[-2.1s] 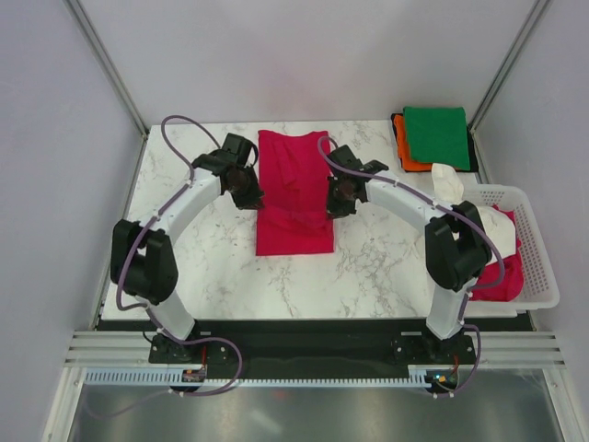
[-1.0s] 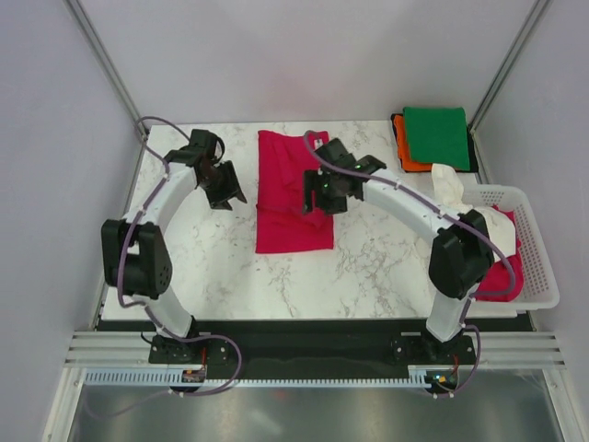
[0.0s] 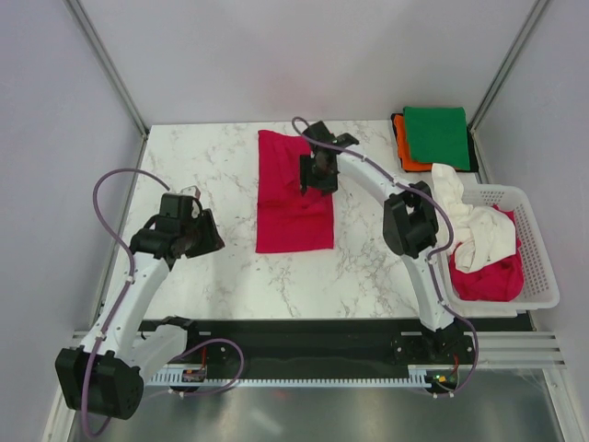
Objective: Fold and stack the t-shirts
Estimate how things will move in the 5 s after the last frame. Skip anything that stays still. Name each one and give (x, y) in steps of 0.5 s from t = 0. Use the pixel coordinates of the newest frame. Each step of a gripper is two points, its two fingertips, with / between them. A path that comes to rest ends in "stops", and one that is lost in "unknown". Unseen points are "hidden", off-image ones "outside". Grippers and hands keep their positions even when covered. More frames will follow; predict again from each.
crimson t-shirt: (294, 192) (294, 192) (294, 192) (294, 192) (294, 192) (294, 192) (294, 192) (294, 192) (294, 210) (293, 229) (294, 231)
robot's left gripper: (209, 247)/(222, 243) (210, 245)/(223, 241) (209, 243)/(222, 239) (209, 243)/(222, 239) (220, 246)/(239, 240) (236, 256)/(252, 249) (249, 258)/(261, 252) (264, 252)/(264, 252) (264, 248)/(264, 248) (250, 266)/(250, 266) (253, 235)/(253, 235)
robot's right gripper: (304, 195)/(321, 195) (300, 197)/(318, 197) (290, 229)/(307, 227) (308, 173)/(324, 175) (329, 225)/(348, 228) (323, 247)/(335, 249) (329, 247)/(329, 247) (329, 247)/(329, 247) (336, 254)/(336, 254) (339, 277)/(339, 277) (342, 234)/(342, 234)

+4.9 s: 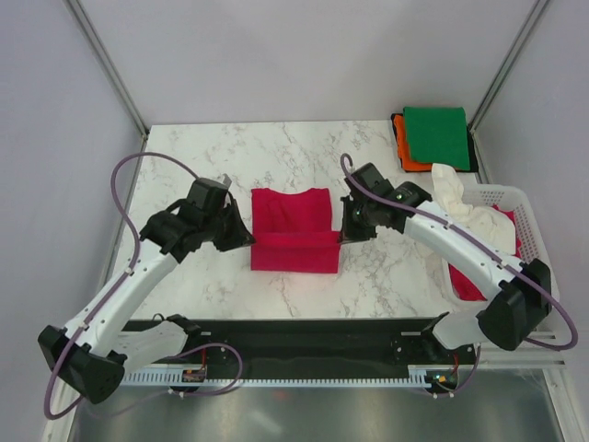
crimson t-shirt: (294, 231) (294, 228) (292, 221) (292, 221) (292, 221) (292, 221) (292, 222) (344, 195) (379, 163) (400, 131) (413, 126)
robot's left gripper: (253, 240)/(253, 240) (251, 212)/(251, 212) (249, 188)/(253, 186) (233, 194)/(246, 187) (214, 241)/(230, 234) (202, 248)/(227, 240) stops
robot's right gripper: (341, 241)/(341, 241) (337, 214)/(337, 214) (323, 187)/(332, 187) (324, 210)/(348, 213) (320, 199)/(339, 203) (315, 190)/(324, 193) (322, 195)/(322, 195) (361, 157)/(361, 157) (388, 126)/(388, 126) (407, 92)/(407, 92) (426, 86)/(426, 86)

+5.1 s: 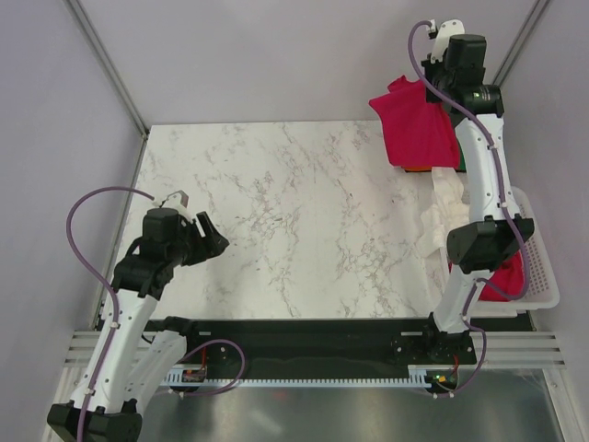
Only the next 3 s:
crimson t-shirt: (417, 124) (428, 124) (440, 123) (439, 134) stops
robot's right gripper: (432, 85)/(432, 85) (451, 86)/(451, 86) (471, 83)/(471, 83) (467, 107)/(467, 107) (468, 107)/(495, 118) (427, 104)/(453, 116) (331, 248)/(354, 248)

